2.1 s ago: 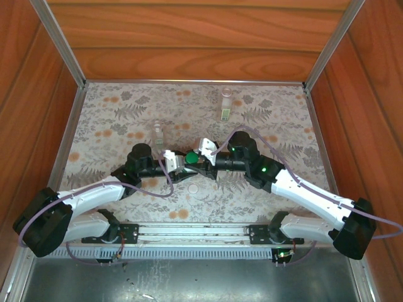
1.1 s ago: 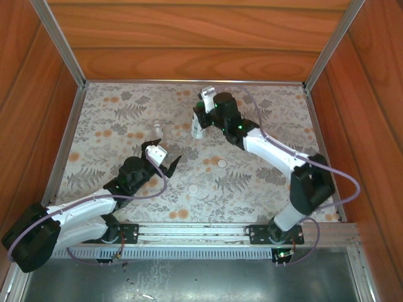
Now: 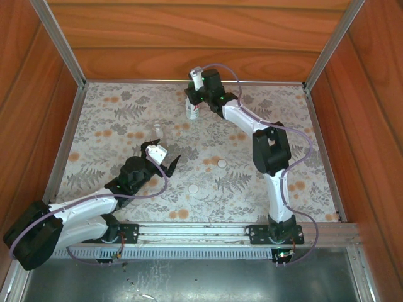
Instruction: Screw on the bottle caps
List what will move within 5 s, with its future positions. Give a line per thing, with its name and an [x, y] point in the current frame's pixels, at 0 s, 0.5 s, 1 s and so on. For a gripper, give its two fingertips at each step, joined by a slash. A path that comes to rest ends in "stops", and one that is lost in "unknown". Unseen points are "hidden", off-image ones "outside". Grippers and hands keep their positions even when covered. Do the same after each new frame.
clear bottle with green label: hidden hidden [224, 105] [223, 111] [219, 120] [212, 132] [205, 144] [202, 148] [202, 148] [200, 147] [197, 147]
robot's left gripper: [160, 140]/[180, 155] [167, 141]/[184, 158] [168, 143]/[185, 160] [169, 143]/[186, 160] [170, 141]/[186, 158] [182, 146]/[194, 166] [190, 143]/[199, 159] [197, 138]/[203, 153] [200, 139]/[205, 151] [198, 139]/[203, 151] [194, 141]/[199, 152]
robot's right gripper: [186, 91]/[196, 86] [198, 84]/[214, 78] [218, 89]/[233, 87] [220, 92]/[227, 91] [209, 113]/[216, 110] [196, 136]/[202, 131] [195, 136]/[202, 132] [195, 137]/[201, 132] [194, 138]/[203, 132] [199, 141]/[218, 127] [199, 178]/[211, 165]

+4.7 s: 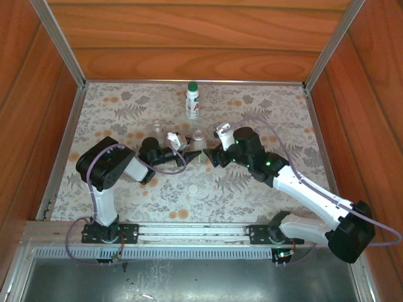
white bottle cap: [193, 189] [193, 189] hidden hidden hidden hidden hidden [195, 135] stops
robot's right gripper: [203, 151]/[218, 139] [192, 188]/[204, 175] [190, 192]/[199, 181] [189, 191]/[197, 183] [190, 191]/[196, 184] [194, 179]/[201, 173] [195, 148]/[203, 143] [193, 132]/[202, 127] [192, 136]/[199, 131] stops

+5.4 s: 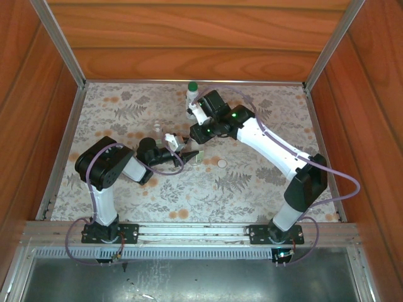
clear bottle with green label: [196, 148] [197, 148] [197, 149] [197, 150] [197, 152] [196, 158] [196, 163] [196, 164] [198, 160] [197, 164] [196, 172]
white bottle cap: [195, 136] hidden [197, 136] [197, 137] [196, 140] [196, 146] [196, 152] [196, 155] hidden hidden [199, 162]
robot's left gripper: [194, 141]/[199, 152] [194, 141]/[199, 152] [195, 143]/[199, 154] [195, 143]/[199, 155] [195, 144]/[199, 156] [194, 158]/[197, 171] [193, 159]/[196, 172] [194, 156]/[197, 169] [196, 148]/[201, 160] [196, 157]/[200, 170] [196, 164]/[198, 177]
robot's right gripper: [191, 137]/[200, 131] [195, 132]/[205, 127] [197, 133]/[203, 131] [198, 135]/[200, 134] [198, 144]/[203, 142] [195, 155]/[204, 139] [195, 162]/[198, 149] [196, 159]/[198, 151] [197, 147]/[205, 144] [198, 160]/[208, 143] [200, 170]/[196, 152]

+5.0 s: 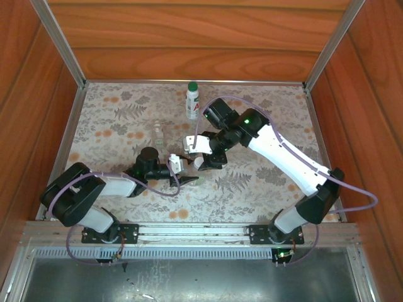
clear bottle with green label: [196, 172] [196, 172] [196, 172] [198, 171] [198, 170] [199, 154] [196, 165] [196, 168] [196, 171] [195, 169] [195, 167]
robot's left gripper: [196, 163]/[198, 177] [196, 164]/[197, 178] [196, 162]/[198, 179] [199, 161]/[201, 177] [200, 162]/[202, 175] [196, 146]/[201, 158] [196, 153]/[200, 166] [198, 163]/[200, 176] [198, 163]/[199, 177] [197, 160]/[199, 173] [196, 159]/[199, 172]
robot's right gripper: [200, 170]/[196, 152] [202, 169]/[199, 158] [201, 167]/[199, 158] [204, 167]/[202, 158] [203, 166]/[202, 157] [199, 148]/[206, 142] [202, 157]/[213, 146] [201, 170]/[200, 153] [200, 170]/[198, 159] [197, 166]/[198, 157] [196, 161]/[202, 154]

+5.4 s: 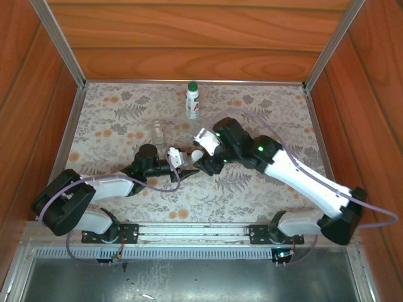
clear bottle with green label: [195, 165] [194, 167] [195, 167] [208, 142] [216, 106] [218, 100] stops
white bottle cap: [197, 156] [195, 158] [195, 157] [203, 145] hidden hidden [218, 87] stops
small clear bottle: [158, 134] [158, 134] [158, 134] [158, 134] [158, 134] [158, 134] [158, 134] [158, 134] hidden hidden [183, 147]
robot's left gripper: [196, 157]/[199, 170] [197, 160]/[199, 174] [197, 158]/[199, 175] [173, 139]/[190, 155] [168, 139]/[187, 152] [169, 141]/[188, 154] [148, 137]/[170, 146] [136, 124]/[160, 128] [142, 128]/[164, 132] [148, 130]/[162, 133] [160, 132]/[172, 137]
robot's right gripper: [194, 166]/[203, 152] [191, 168]/[195, 153] [191, 164]/[194, 154] [207, 127]/[215, 122] [215, 85]/[224, 83] [217, 84]/[225, 83] [213, 89]/[233, 85] [216, 101]/[236, 95] [216, 105]/[235, 100] [216, 106]/[235, 101] [221, 120]/[239, 115]

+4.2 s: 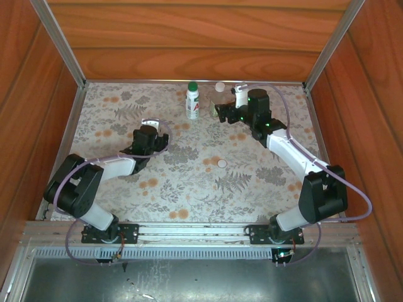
small clear bottle: hidden hidden [183, 147] [189, 155] [196, 164] [199, 165] [200, 163] stops
robot's left gripper: [144, 130]/[164, 134] [150, 130]/[163, 133] [180, 142]/[189, 152] [199, 160]/[201, 173] [196, 156]/[202, 175] [195, 156]/[201, 175] [199, 159]/[204, 175] [202, 159]/[205, 172] stops
robot's right gripper: [216, 106]/[235, 101] [216, 109]/[235, 103] [225, 131]/[245, 125] [226, 144]/[246, 140] [226, 143]/[245, 139] [223, 144]/[240, 139] [222, 145]/[239, 140] [221, 146]/[238, 142] [218, 148]/[235, 145] [215, 158]/[228, 155] [217, 164]/[228, 161]

